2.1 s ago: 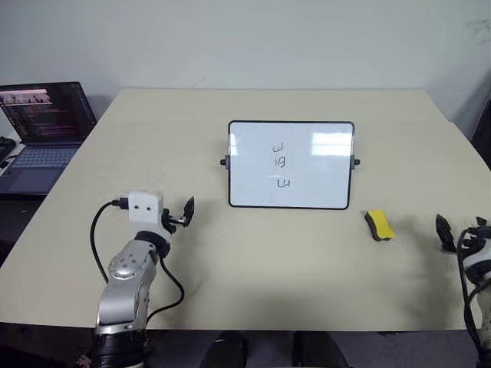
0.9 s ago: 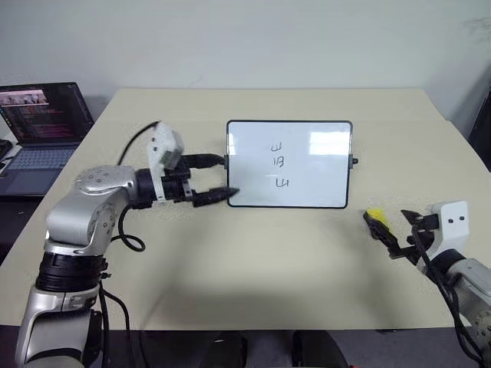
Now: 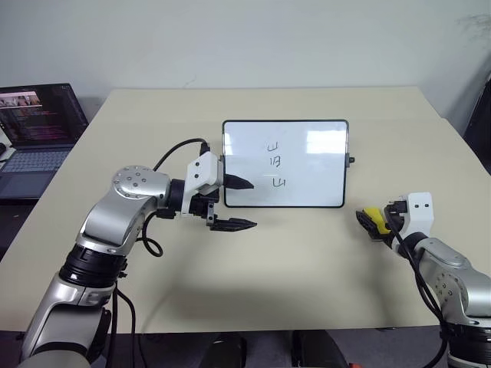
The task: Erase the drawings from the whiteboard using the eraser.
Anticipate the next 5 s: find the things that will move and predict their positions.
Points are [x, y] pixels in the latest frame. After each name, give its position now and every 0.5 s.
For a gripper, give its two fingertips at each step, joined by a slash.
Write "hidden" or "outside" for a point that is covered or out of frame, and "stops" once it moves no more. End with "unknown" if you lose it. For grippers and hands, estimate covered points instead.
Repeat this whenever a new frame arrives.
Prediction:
yellow and black eraser: [376, 222] [377, 221] [346, 193] [308, 158] [276, 138] [262, 146] [255, 150] [259, 152] [263, 155] [272, 156] [265, 150]
left gripper: [255, 187]/[257, 224] [252, 186]/[256, 222] [232, 175]/[243, 205] [211, 165]/[229, 189] [201, 159]/[223, 180] [206, 163]/[226, 184] [206, 167]/[227, 188] [205, 170]/[226, 190] stops
right gripper: [356, 211]/[387, 205] [361, 212]/[382, 207] [332, 188]/[350, 180] [295, 157]/[310, 146] [265, 139]/[277, 127] [253, 147]/[264, 135] [246, 152]/[257, 140] [248, 153]/[261, 141] [249, 155]/[264, 142] [260, 158]/[273, 145] [256, 152]/[267, 139]

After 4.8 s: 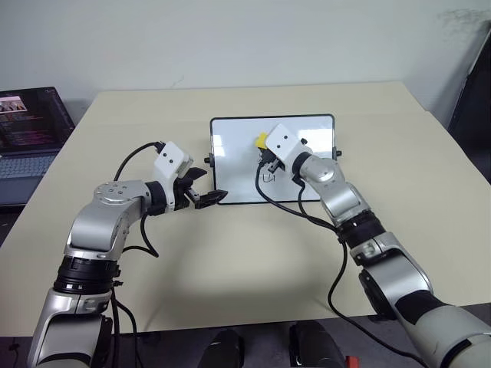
yellow and black eraser: [267, 145] [263, 157] [271, 155] [279, 154] [272, 169] [274, 156] [268, 170] [302, 190] [319, 212] [295, 204] [272, 196]
left gripper: [207, 172]/[229, 192] [207, 172]/[229, 192] [205, 174]/[226, 194] [203, 176]/[223, 195] [204, 176]/[224, 195] [204, 176]/[225, 195] [204, 179]/[225, 198] [203, 184]/[224, 202] [204, 189]/[226, 208] [206, 187]/[227, 207] [208, 185]/[228, 205]
right gripper: [258, 147]/[269, 134] [253, 159]/[265, 146] [262, 157]/[273, 144] [270, 157]/[281, 143] [262, 173]/[273, 159] [265, 159]/[276, 146] [258, 172]/[270, 159] [286, 189]/[302, 179] [305, 211]/[317, 199] [283, 205]/[294, 192] [262, 199]/[270, 185]

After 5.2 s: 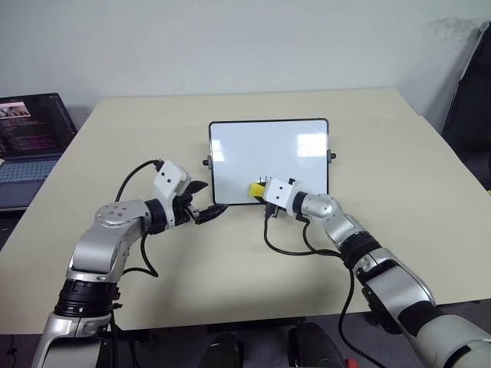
yellow and black eraser: [262, 192] [265, 162] [267, 157] [264, 179] [266, 179] [269, 179] [272, 179] [278, 176] [277, 181] [277, 185] [274, 182]
left gripper: [209, 185]/[229, 205] [207, 184]/[227, 203] [208, 185]/[228, 205] [206, 186]/[226, 205] [202, 186]/[222, 203] stops
right gripper: [253, 196]/[261, 182] [253, 165]/[263, 151] [258, 160]/[268, 147] [254, 183]/[262, 169] [257, 183]/[265, 169] [260, 183]/[267, 169] [263, 183]/[270, 169] [269, 181]/[278, 167] [269, 186]/[277, 171] [269, 190]/[277, 176] [266, 187]/[274, 172]

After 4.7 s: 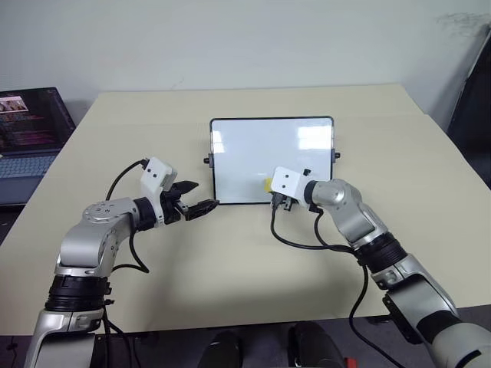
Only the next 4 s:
yellow and black eraser: [276, 186] [272, 179] [280, 184] [301, 189] [352, 211] [376, 222] [373, 221] stops
left gripper: [199, 184]/[219, 201] [199, 185]/[220, 201] [201, 187]/[221, 204] [218, 188]/[236, 212] [267, 197]/[275, 231] [290, 205]/[291, 243] [288, 209]/[290, 245] [254, 188]/[269, 214] [222, 174]/[247, 191]
right gripper: [269, 191]/[276, 177] [265, 184]/[273, 169] [272, 188]/[280, 174] [287, 190]/[303, 178] [337, 206]/[357, 199] [361, 213]/[383, 209] [357, 212]/[384, 205] [344, 200]/[376, 192] [338, 186]/[372, 182]

